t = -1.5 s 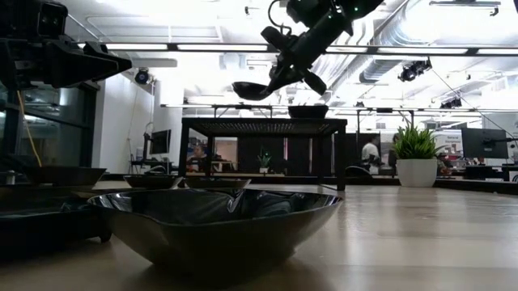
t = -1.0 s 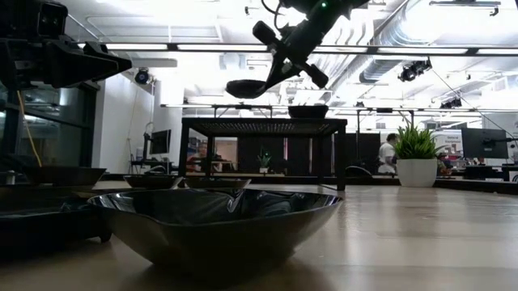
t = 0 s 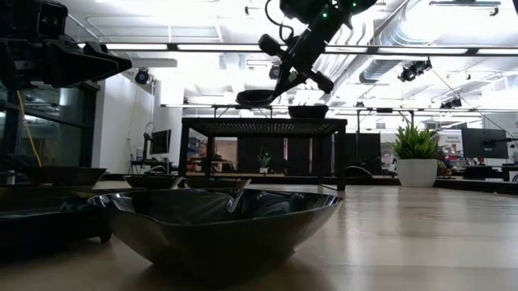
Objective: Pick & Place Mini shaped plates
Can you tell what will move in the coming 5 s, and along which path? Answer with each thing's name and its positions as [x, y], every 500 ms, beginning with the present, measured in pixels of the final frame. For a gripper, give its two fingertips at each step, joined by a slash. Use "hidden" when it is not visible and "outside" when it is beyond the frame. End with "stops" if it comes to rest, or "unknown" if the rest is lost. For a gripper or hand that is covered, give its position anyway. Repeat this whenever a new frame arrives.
small black dish: [256, 98] [255, 104] [254, 110] [256, 112] [256, 113] [256, 116] stops
robot's right gripper: [275, 95]/[275, 95] [276, 96]/[276, 96] [273, 109]/[273, 109] [274, 109]/[274, 109] [274, 109]/[274, 109] [271, 107]/[275, 110] [273, 86]/[280, 92] [279, 41]/[286, 49] [288, 31]/[294, 37] [271, 91]/[276, 91] [249, 116]/[255, 116]

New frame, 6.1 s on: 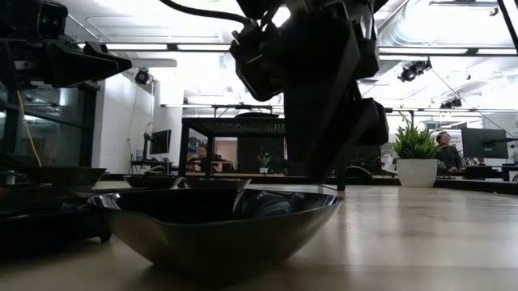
glossy black shaped dish: [215, 233] [215, 233] [215, 233] [220, 232] [238, 217] [252, 154] [254, 103] [280, 111] [275, 98] [250, 78] [232, 71]
robot's right gripper: [298, 158]/[314, 178] [266, 178]/[283, 195] [264, 183]/[281, 199] [264, 199]/[275, 210] [268, 204]/[269, 204] [264, 130]/[264, 130] [258, 88]/[258, 88] [269, 95]/[269, 95] [269, 93]/[269, 93] [247, 57]/[247, 57] [249, 68]/[249, 68]

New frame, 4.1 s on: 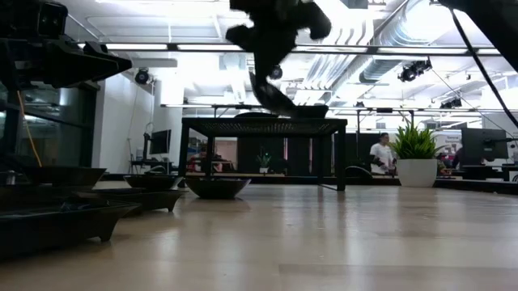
glossy black shaped dish: [274, 95] [244, 74] [231, 71] [213, 86] [258, 58] [271, 70] [256, 66] [246, 61] [242, 60] [238, 70] [238, 66]
robot's right gripper: [264, 82]/[264, 82] [244, 58]/[244, 58] [247, 66]/[247, 66] [233, 80]/[233, 80] [277, 59]/[277, 59] [289, 73]/[289, 73] [278, 71]/[278, 71] [270, 65]/[270, 65] [259, 64]/[259, 64] [258, 75]/[258, 75] [254, 61]/[254, 61]

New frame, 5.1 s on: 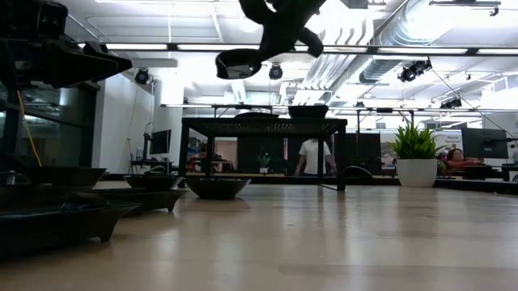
glossy black shaped dish: [238, 64] [252, 70] [245, 31] [241, 38] [233, 48] [219, 57] [209, 59] [210, 58] [211, 57] [209, 55] [205, 53]
robot's left gripper: [128, 66]/[115, 68] [128, 66]/[115, 68] [125, 66]/[109, 68] [127, 60]/[112, 62] [136, 67]/[128, 63] [142, 67]/[137, 64] [149, 63]/[144, 56] [159, 65]/[155, 59] [180, 67]/[180, 63] [185, 67]/[187, 60] [185, 65]/[187, 58]
robot's right gripper: [258, 60]/[258, 60] [271, 61]/[271, 61] [268, 21]/[268, 21] [266, 25]/[266, 25] [258, 27]/[258, 27] [240, 44]/[240, 44] [233, 45]/[233, 45] [234, 45]/[234, 45] [232, 41]/[232, 41] [234, 41]/[234, 41] [230, 39]/[230, 39]

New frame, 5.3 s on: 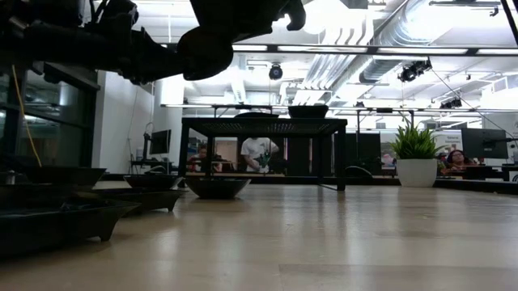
glossy black shaped dish: [205, 53] [203, 54] [201, 55] [200, 54] [204, 55] [208, 49] [222, 69] [244, 82] [245, 86] [247, 91] [249, 95]
robot's left gripper: [186, 65]/[187, 58] [186, 63]/[187, 60] [186, 62]/[186, 62] [186, 62]/[186, 62] [190, 60]/[190, 60] [200, 56]/[200, 56] [215, 77]/[215, 77] [236, 89]/[236, 89] [239, 95]/[239, 95] [239, 95]/[239, 95] [243, 99]/[243, 99]
robot's right gripper: [229, 39]/[229, 39] [227, 40]/[227, 40] [226, 40]/[226, 40] [222, 40]/[223, 40] [224, 18]/[238, 18] outside outside outside outside [274, 5]/[292, 2] [275, 9]/[293, 6]

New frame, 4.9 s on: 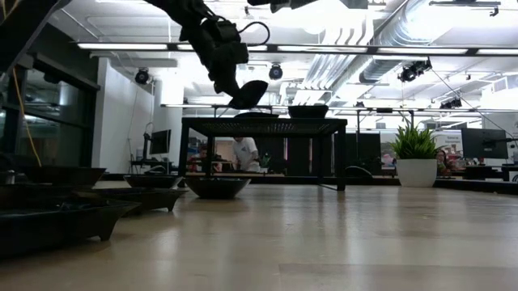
glossy black shaped dish: [248, 95] [251, 95] [253, 96] [254, 99] [254, 102] [254, 108] [254, 114] stops
robot's left gripper: [241, 100]/[241, 100] [242, 100]/[242, 100] [245, 100]/[245, 100] [243, 105]/[243, 105] [245, 108]/[245, 108] [243, 109]/[243, 108] [242, 105]/[242, 102] [221, 106]/[218, 104] [205, 97]/[199, 94] [166, 100]/[151, 97] [172, 120]/[153, 128]
robot's right gripper: [275, 9]/[293, 6] [276, 9]/[293, 7] [276, 10]/[293, 7] [276, 10]/[293, 7] [274, 11]/[291, 9] [274, 12]/[291, 9] [274, 12]/[291, 9] [275, 12]/[292, 9] [276, 17]/[294, 14] [276, 17]/[294, 14] [286, 21]/[302, 19]

